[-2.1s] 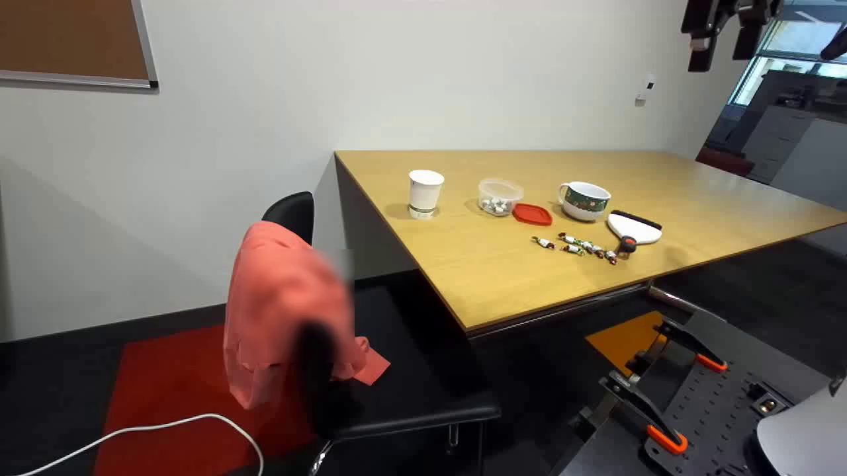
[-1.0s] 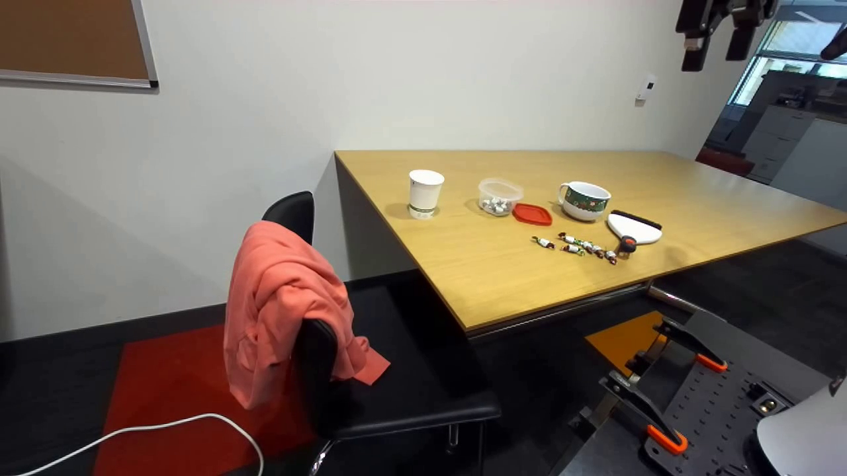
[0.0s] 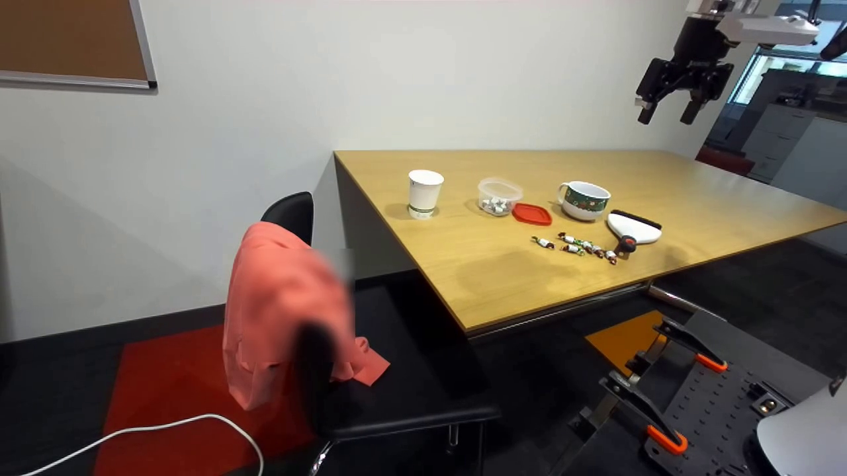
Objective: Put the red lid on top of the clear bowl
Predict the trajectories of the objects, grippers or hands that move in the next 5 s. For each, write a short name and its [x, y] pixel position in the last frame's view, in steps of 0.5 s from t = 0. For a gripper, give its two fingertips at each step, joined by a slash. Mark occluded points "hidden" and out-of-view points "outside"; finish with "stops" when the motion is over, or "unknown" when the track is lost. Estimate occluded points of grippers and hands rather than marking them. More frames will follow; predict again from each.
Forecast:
gripper: [681, 122]/[643, 122] [677, 123]/[639, 123] [639, 155]/[603, 151] [618, 177]/[584, 174] [618, 178]/[583, 174] [597, 192]/[565, 187] [585, 204]/[555, 199] [585, 205]/[555, 200] [575, 208]/[550, 203] [567, 210]/[548, 206] [562, 213]/[546, 209]

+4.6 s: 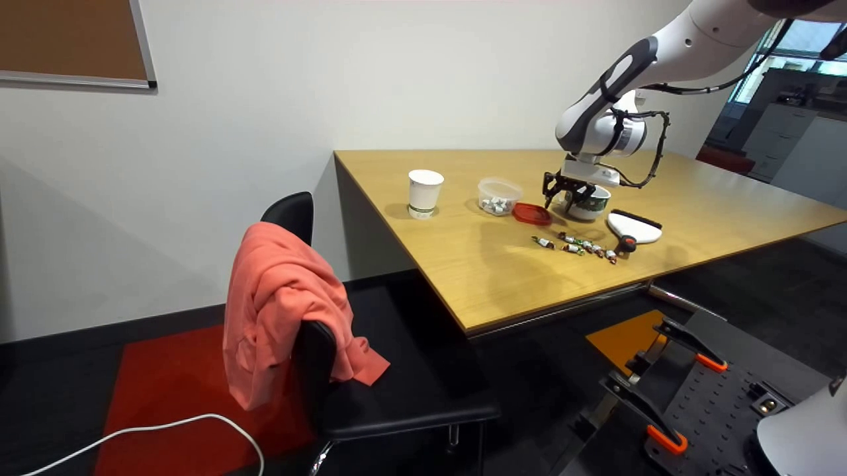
red lid: [532, 214] [532, 214] [532, 214] [531, 213] [532, 211] [535, 206] [542, 189] [535, 181] [523, 181] [518, 179] [513, 177]
gripper: [565, 211]/[547, 207] [562, 214]/[546, 210] [559, 217]/[546, 213] [555, 216]/[546, 213] [550, 215]/[548, 214] [557, 209]/[554, 208] [564, 187]/[561, 187] [553, 179]/[550, 179] [533, 175]/[532, 175] [531, 175]/[530, 175] [524, 169]/[523, 169]

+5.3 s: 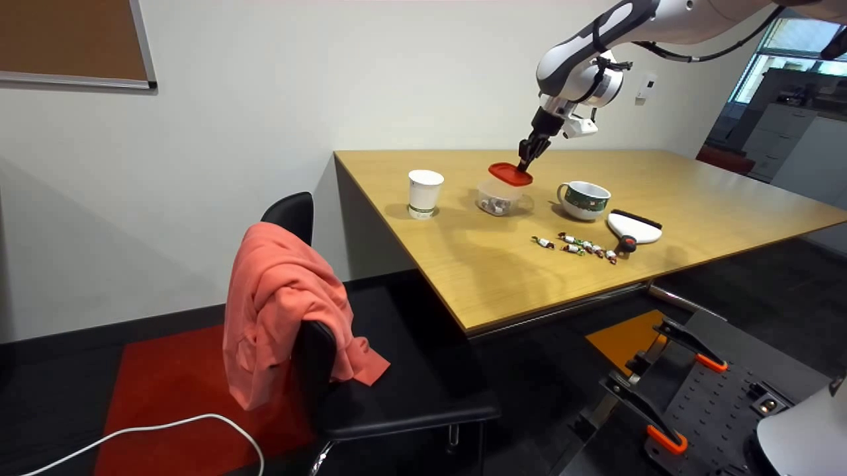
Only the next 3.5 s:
gripper: [521, 170]/[520, 170] [516, 176]/[514, 176] [511, 177]/[510, 178] [509, 178]/[508, 178] [509, 179]/[508, 179] [510, 178]/[506, 179] [517, 164]/[505, 167] [526, 136]/[512, 139]

